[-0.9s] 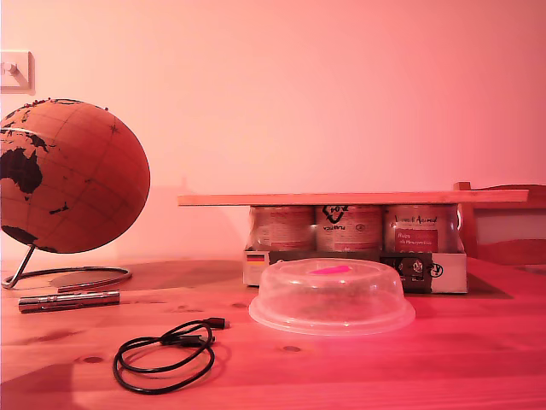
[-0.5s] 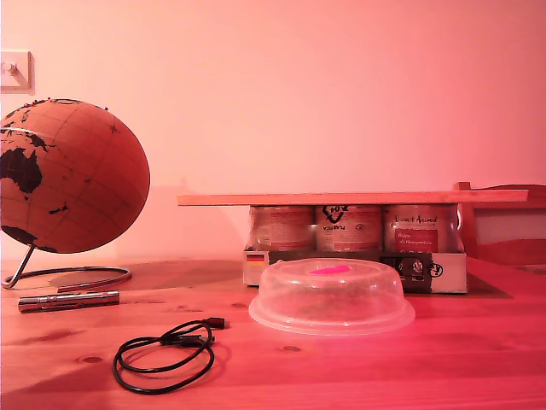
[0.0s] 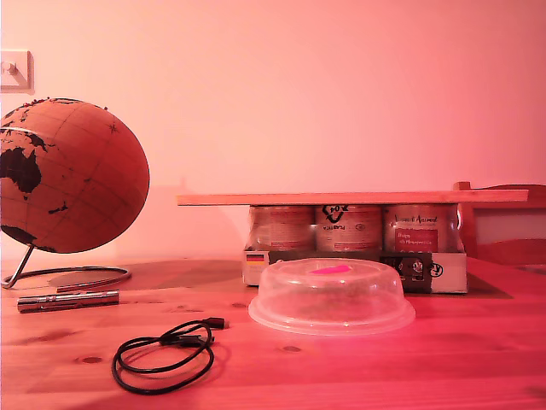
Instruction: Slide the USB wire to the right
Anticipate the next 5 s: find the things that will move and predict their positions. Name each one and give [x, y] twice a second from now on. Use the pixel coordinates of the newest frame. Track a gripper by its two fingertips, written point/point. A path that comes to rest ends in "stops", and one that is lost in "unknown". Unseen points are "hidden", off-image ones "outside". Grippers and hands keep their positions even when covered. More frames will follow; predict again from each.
black coiled USB cable: [167, 353] [167, 353] [167, 353] [167, 353] [167, 353] [167, 353] [168, 353] [208, 354] [267, 361] [336, 364] [410, 363]
left gripper: outside [0, 196]/[4, 190] [61, 216]/[86, 203] [101, 245]/[138, 229] [107, 287]/[143, 275] [114, 328]/[148, 320] [119, 352]/[143, 348] [158, 353]/[170, 351] [220, 363]/[229, 360] [293, 362]/[302, 359] [372, 352]/[381, 348]
right gripper: outside [497, 103]/[493, 88] [491, 130]/[486, 113] [487, 146]/[482, 129] stops

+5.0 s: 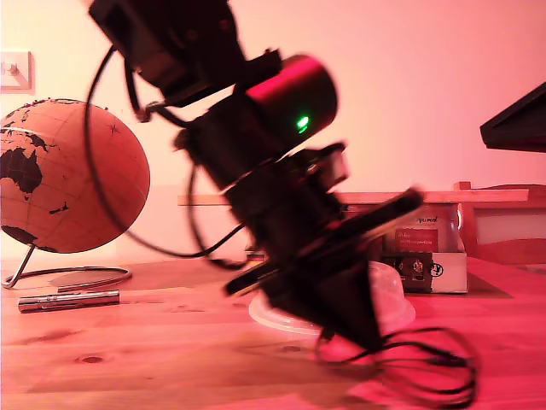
black coiled USB cable: [410, 363] [432, 360] [432, 366] stops
left gripper: [372, 352]/[381, 348] [384, 330]/[396, 325] [376, 283]/[387, 279] [333, 264]/[343, 260] [260, 145]/[268, 141] outside outside outside outside outside outside
right gripper: [486, 146]/[481, 128] [496, 158]/[490, 142] [506, 176]/[500, 160] [509, 179]/[503, 164] [520, 175]/[516, 162] [528, 155]/[524, 142] [536, 134]/[532, 122] outside outside outside outside

